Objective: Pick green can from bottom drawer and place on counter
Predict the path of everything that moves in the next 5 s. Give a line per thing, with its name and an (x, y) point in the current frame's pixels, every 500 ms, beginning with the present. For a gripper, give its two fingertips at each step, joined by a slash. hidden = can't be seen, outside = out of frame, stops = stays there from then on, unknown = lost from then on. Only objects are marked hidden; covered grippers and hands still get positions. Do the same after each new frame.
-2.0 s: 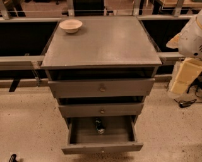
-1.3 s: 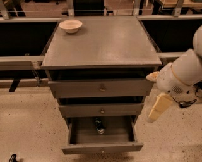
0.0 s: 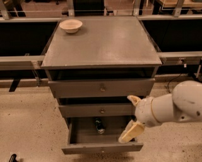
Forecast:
white gripper with yellow fingers: (128, 97)/(120, 141) (124, 97)/(114, 137) (115, 106)/(105, 145) (105, 116)/(93, 153) (101, 121)/(87, 154) (98, 125)/(85, 157) (101, 128)/(86, 157) (105, 127)/(88, 153) (104, 125)/(87, 152) (108, 120)/(92, 145) (108, 118)/(93, 143)

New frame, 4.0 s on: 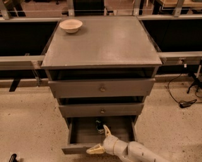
white gripper with yellow fingers: (104, 125)/(87, 152) (108, 120)/(92, 145) (108, 118)/(93, 143) (110, 119)/(94, 141) (110, 120)/(93, 140) (108, 118)/(92, 136) (107, 118)/(91, 134) (107, 118)/(91, 134) (108, 119)/(92, 134) (106, 121)/(93, 132) (104, 123)/(96, 129)

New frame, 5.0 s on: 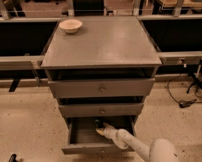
green can: (99, 125) (102, 125) (104, 125) (107, 130) (108, 132) (109, 131) (113, 129) (115, 128) (113, 123) (115, 113) (123, 97)
white gripper with yellow fingers: (104, 123)/(96, 129) (106, 123)/(99, 131) (108, 122)/(102, 132) (111, 127)/(107, 137) (112, 128)/(108, 139) (112, 127)/(109, 138) (115, 124)/(114, 137) (117, 123)/(117, 137) (115, 116)/(117, 133) (117, 105)/(119, 123) (125, 89)/(127, 109)

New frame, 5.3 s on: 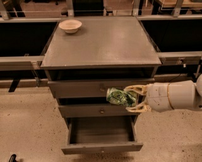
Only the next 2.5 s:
green can: (122, 97) (122, 79) (119, 61) (116, 54) (116, 50) (114, 51)
white gripper with yellow fingers: (124, 89)/(126, 109) (125, 71)/(125, 90) (122, 53)/(122, 72) (120, 47)/(117, 64) (121, 45)/(116, 59) (119, 46)/(113, 60)

